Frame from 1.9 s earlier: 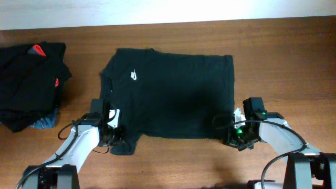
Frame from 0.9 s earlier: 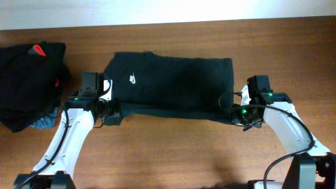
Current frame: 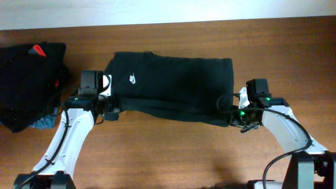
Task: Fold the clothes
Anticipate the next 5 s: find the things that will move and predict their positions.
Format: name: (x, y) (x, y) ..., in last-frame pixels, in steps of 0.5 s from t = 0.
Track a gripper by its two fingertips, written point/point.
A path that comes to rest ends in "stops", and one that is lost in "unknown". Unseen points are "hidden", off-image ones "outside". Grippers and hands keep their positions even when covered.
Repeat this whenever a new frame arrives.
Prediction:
robot's left gripper: (112, 102)/(114, 102) (112, 103)/(114, 103) (112, 103)/(114, 103) (112, 103)/(114, 103) (111, 97)/(113, 97) (112, 88)/(114, 88) (112, 112)/(120, 111) (120, 115)/(120, 115) (119, 95)/(119, 95) (116, 84)/(119, 84) (113, 92)/(122, 91)
robot's right gripper: (228, 120)/(235, 122) (224, 121)/(230, 122) (225, 118)/(230, 119) (225, 117)/(225, 117) (234, 101)/(234, 101) (236, 101)/(237, 101) (237, 101)/(237, 101) (237, 101)/(237, 101) (237, 101)/(237, 101) (235, 97)/(239, 98) (235, 104)/(240, 105)

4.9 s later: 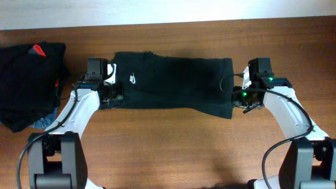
robot's right gripper: (234, 102)/(240, 103) (230, 109)/(237, 108) (233, 106)/(233, 106) (231, 85)/(233, 85) (211, 91)/(211, 91) (199, 98)/(199, 98) (199, 93)/(199, 93) (204, 85)/(204, 85) (175, 95)/(175, 95) (168, 102)/(168, 102) (165, 98)/(165, 97)

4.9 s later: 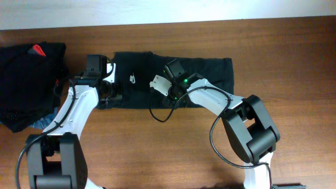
dark green T-shirt with white logo: (169, 82) (169, 82) (169, 81) (169, 81) (169, 81) (176, 83) (178, 83) stops
robot's left gripper: (112, 92)/(121, 91) (112, 92)/(121, 91) (112, 93)/(121, 92) (116, 98)/(120, 97) (120, 97)/(123, 97) (122, 96)/(122, 96) (130, 77)/(130, 77) (123, 81)/(131, 80) (128, 105)/(128, 105) (131, 101)/(131, 101) (106, 100)/(106, 100)
robot's right gripper: (165, 98)/(165, 98) (167, 91)/(167, 91) (179, 85)/(179, 85) (210, 95)/(210, 95) (217, 106)/(217, 106) (234, 106)/(234, 106) stops

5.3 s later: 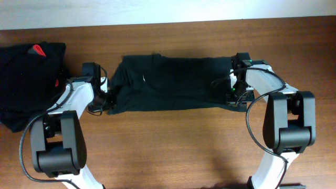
robot's left gripper: (110, 106)/(110, 106) (110, 87)/(110, 87) (123, 91)/(123, 91) (124, 108)/(124, 108) (117, 119)/(117, 119) (109, 120)/(109, 120) (109, 120)/(109, 120) (109, 120)/(109, 120) (109, 120)/(109, 120) (111, 111)/(111, 111) (113, 93)/(113, 93)
robot's right gripper: (234, 106)/(235, 106) (231, 98)/(237, 98) (232, 83)/(241, 83) (233, 78)/(243, 77) (235, 82)/(245, 81) (230, 77)/(240, 75) (232, 75)/(240, 74) (240, 78)/(240, 78) (240, 80)/(247, 80) (234, 85)/(241, 85) (233, 90)/(240, 90)

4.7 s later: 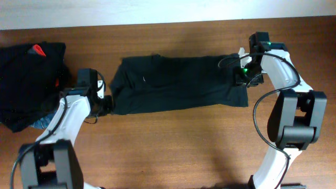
robot's left gripper: (105, 110)/(105, 110) (123, 95)/(123, 95) (128, 112)/(128, 112) (124, 116)/(124, 116) (106, 54)/(118, 53) (117, 60)/(127, 58) (116, 64)/(127, 62) (121, 62)/(122, 62) stops
robot's right gripper: (234, 85)/(241, 85) (232, 95)/(239, 95) (232, 107)/(241, 107) (234, 103)/(241, 103) (230, 54)/(251, 52) (227, 56)/(247, 53) (227, 58)/(247, 55) (227, 58)/(247, 56) (227, 54)/(247, 51) (223, 58)/(237, 56) (224, 56)/(235, 54)

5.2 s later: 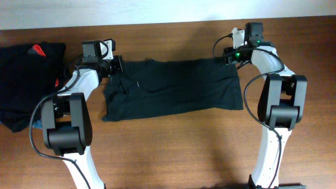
dark green T-shirt with white logo: (172, 88) (172, 88) (173, 88) (172, 91) (172, 96) (172, 98) stops
robot's left gripper: (123, 62)/(123, 62) (124, 62)/(124, 62) (123, 67)/(123, 67) (122, 77)/(122, 77) (115, 86)/(115, 86) (110, 89)/(110, 89) (117, 97)/(117, 97) (110, 75)/(120, 72) (121, 78)/(131, 76) (129, 80)/(129, 80) (133, 105)/(133, 105)
robot's right gripper: (223, 57)/(234, 56) (229, 58)/(229, 58) (233, 57)/(233, 57) (233, 74)/(233, 74) (240, 81)/(240, 81) (243, 82)/(247, 82) (243, 82)/(247, 82) (235, 81)/(240, 81) stops

